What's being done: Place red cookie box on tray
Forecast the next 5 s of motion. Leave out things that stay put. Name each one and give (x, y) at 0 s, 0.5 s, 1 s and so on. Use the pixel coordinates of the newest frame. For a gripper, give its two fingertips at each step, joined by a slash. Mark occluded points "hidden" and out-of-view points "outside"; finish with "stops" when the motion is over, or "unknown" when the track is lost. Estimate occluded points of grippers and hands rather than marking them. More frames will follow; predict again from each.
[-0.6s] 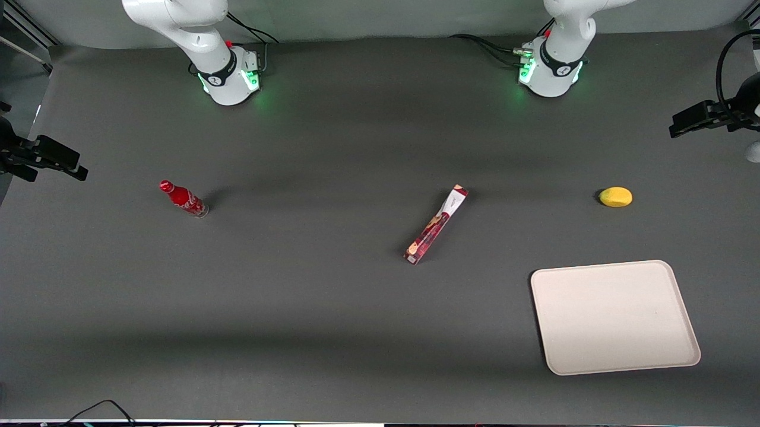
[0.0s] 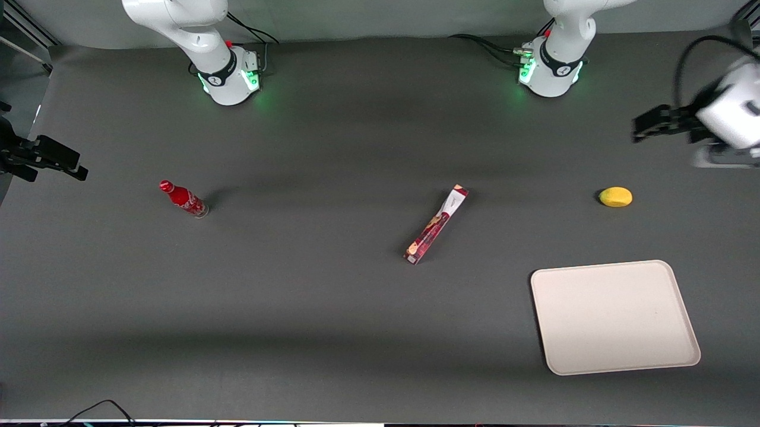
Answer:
red cookie box: (436, 224) (436, 224) (437, 225) (439, 229) (442, 232) (487, 229) (575, 218) (666, 245) (730, 275) (701, 295) (685, 308)
right gripper: (634, 140)/(633, 130) (522, 181)/(516, 172) (451, 211)/(441, 203) (450, 220)/(439, 215) (448, 229)/(437, 227) (489, 230)/(480, 228) (572, 223)/(569, 216) (665, 249)/(663, 242) (730, 278)/(729, 271) (698, 296)/(697, 290) (684, 303)/(683, 297)

